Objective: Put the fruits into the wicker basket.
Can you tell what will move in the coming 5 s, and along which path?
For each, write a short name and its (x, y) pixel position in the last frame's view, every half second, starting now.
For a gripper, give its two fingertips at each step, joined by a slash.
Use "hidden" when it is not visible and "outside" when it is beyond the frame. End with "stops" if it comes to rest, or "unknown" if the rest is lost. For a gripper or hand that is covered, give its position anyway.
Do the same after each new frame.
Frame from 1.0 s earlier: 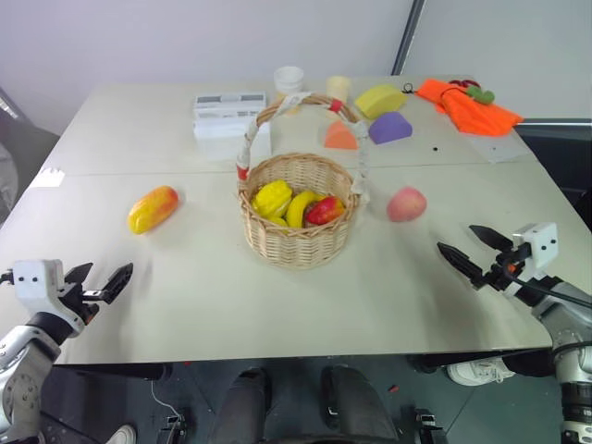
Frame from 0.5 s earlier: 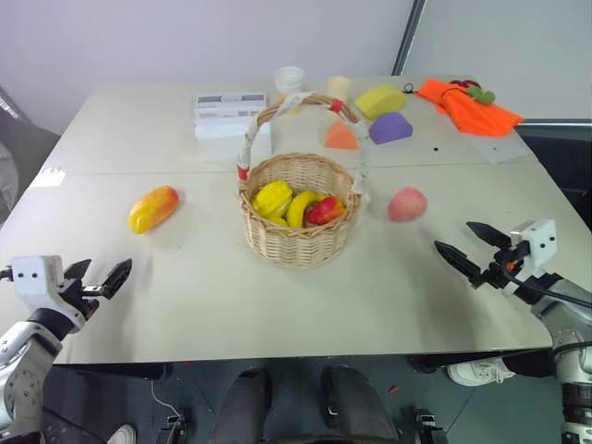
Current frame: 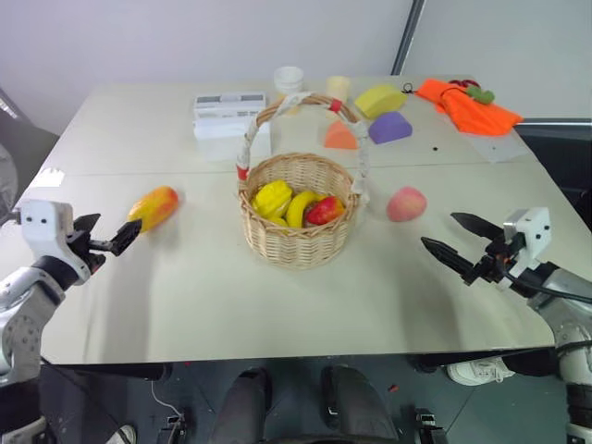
yellow-orange mango: (153, 209) (153, 209) (152, 208) (178, 197) (284, 176) (297, 204) (299, 204) (299, 204) (296, 205) stops
pink peach: (406, 204) (406, 204) (406, 204) (406, 204) (406, 204) (406, 204) (408, 205) (420, 207) (378, 204) (336, 202) (299, 205)
left gripper: (101, 214)/(142, 220) (130, 191)/(165, 201) (149, 201)/(175, 214) (169, 193)/(195, 208) (277, 166)/(298, 189) (285, 181)/(307, 215) (270, 213)/(290, 250) (252, 203)/(275, 240) (243, 199)/(267, 234) (235, 194)/(259, 229) (234, 190)/(258, 225)
right gripper: (421, 237)/(450, 214) (391, 250)/(413, 210) (354, 247)/(372, 195) (361, 247)/(379, 200) (381, 224)/(405, 188) (384, 211)/(416, 187) (391, 199)/(423, 187) (404, 205)/(431, 191) (385, 200)/(414, 178) (367, 195)/(398, 165) (344, 179)/(376, 154)

